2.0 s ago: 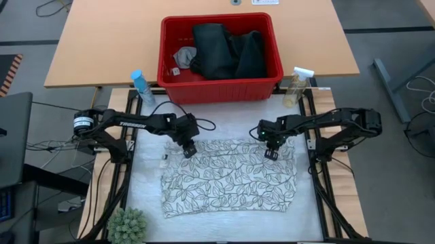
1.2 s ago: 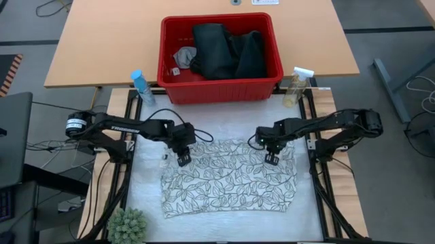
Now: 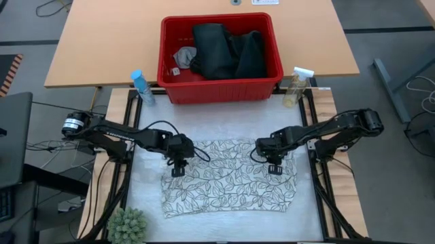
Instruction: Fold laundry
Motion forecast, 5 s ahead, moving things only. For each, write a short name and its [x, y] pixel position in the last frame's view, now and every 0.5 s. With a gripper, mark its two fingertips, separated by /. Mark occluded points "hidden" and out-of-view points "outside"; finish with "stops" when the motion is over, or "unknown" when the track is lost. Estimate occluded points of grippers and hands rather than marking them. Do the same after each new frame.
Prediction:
robot's left gripper: [189, 158]/[189, 163] [199, 154]/[199, 160] [202, 155]/[203, 160] [202, 156]/[203, 161] [201, 158]/[202, 160] [200, 167]/[200, 167] [198, 174]/[198, 174] [199, 171]/[199, 171] [199, 171]/[199, 171] [199, 170]/[199, 170] [197, 175]/[197, 177]

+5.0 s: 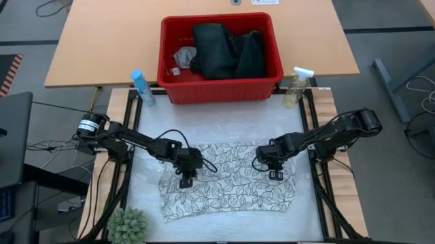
white leaf-patterned garment: [228, 179] [228, 179] [228, 179] [228, 179] [228, 179] [228, 179] [228, 179] [228, 178] [232, 172] [226, 161] [223, 158]
robot's left gripper: [197, 175]/[197, 177] [194, 171]/[195, 177] [187, 158]/[188, 164] [174, 168]/[175, 174] [185, 150]/[188, 156] [189, 152]/[190, 153] [191, 152]/[191, 152] [193, 157]/[193, 157] [190, 150]/[190, 150] [190, 134]/[190, 134] [195, 133]/[195, 133]
robot's right gripper: [269, 168]/[270, 164] [264, 160]/[265, 156] [262, 153]/[264, 149] [263, 153]/[264, 149] [266, 149]/[267, 146] [267, 145]/[268, 144] [277, 145]/[277, 145] [287, 151]/[287, 151] [297, 146]/[298, 146] [288, 138]/[288, 137] [278, 137]/[280, 136]

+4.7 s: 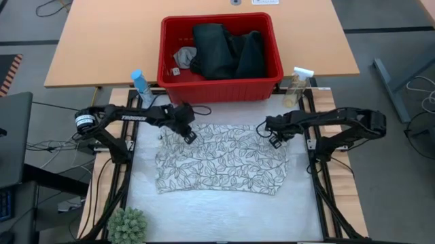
robot's left gripper: [191, 132]/[191, 132] [197, 137]/[197, 137] [183, 160]/[183, 161] [174, 188]/[173, 197] [174, 194]/[172, 203] [174, 194]/[173, 202] [171, 190]/[170, 199] [167, 187]/[166, 195] [168, 186]/[168, 194] [168, 191]/[168, 191] [172, 188]/[172, 188]
robot's right gripper: [286, 135]/[286, 134] [269, 142]/[271, 140] [276, 173]/[276, 170] [269, 198]/[268, 186] [266, 203]/[266, 191] [271, 200]/[270, 188] [271, 196]/[271, 185] [270, 196]/[270, 185] [268, 194]/[268, 186] [269, 191]/[269, 190] [271, 191]/[271, 191]

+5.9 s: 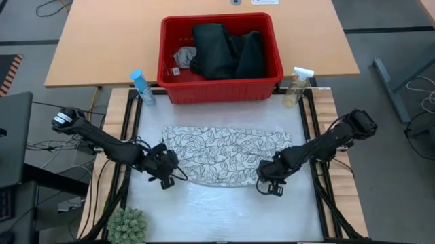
white leaf-patterned garment: [224, 157] [225, 153] [225, 150] stops
robot's left gripper: [177, 168]/[177, 168] [176, 156]/[176, 156] [177, 147]/[177, 147] [177, 140]/[177, 140] [179, 132]/[179, 132] [178, 130]/[179, 131] [177, 126]/[180, 130] [192, 141]/[193, 144] [192, 147]/[193, 150] stops
robot's right gripper: [274, 179]/[274, 178] [273, 171]/[273, 171] [275, 160]/[275, 160] [277, 153]/[277, 153] [277, 148]/[277, 147] [278, 148]/[279, 145] [273, 148]/[275, 143] [261, 145]/[261, 138] [258, 147]/[258, 140] [257, 148]/[257, 142] [259, 144]/[258, 138]

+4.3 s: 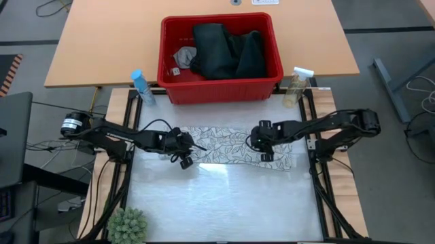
robot's left gripper: [192, 147]/[193, 150] [192, 147]/[193, 150] [190, 147]/[192, 150] [190, 147]/[192, 150] [190, 147]/[192, 150] [190, 147]/[191, 150] [189, 147]/[191, 150] [189, 147]/[190, 150] [197, 153]/[198, 156] [192, 165]/[193, 168] [191, 165]/[191, 166]
robot's right gripper: [258, 146]/[257, 140] [259, 147]/[259, 141] [258, 143]/[258, 137] [258, 144]/[258, 138] [261, 131]/[262, 125] [257, 144]/[257, 137] [257, 142]/[257, 136] [263, 131]/[263, 125] [262, 148]/[262, 141] [278, 166]/[280, 161] [280, 166]/[281, 166]

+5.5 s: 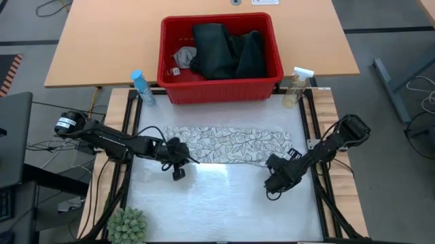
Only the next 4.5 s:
robot's left gripper: [190, 162]/[190, 162] [187, 161]/[187, 161] [182, 161]/[182, 161] [177, 162]/[177, 162] [174, 163]/[174, 163] [190, 159]/[190, 159] [178, 151]/[178, 151] [167, 148]/[167, 148] [173, 143]/[173, 143] [200, 140]/[200, 140]
robot's right gripper: [281, 163]/[281, 163] [280, 165]/[280, 165] [280, 165]/[280, 165] [285, 168]/[285, 168] [293, 167]/[293, 167] [288, 171]/[288, 171] [269, 166]/[269, 165] [270, 166]/[270, 166] [269, 168]/[269, 168] [272, 163]/[273, 162]

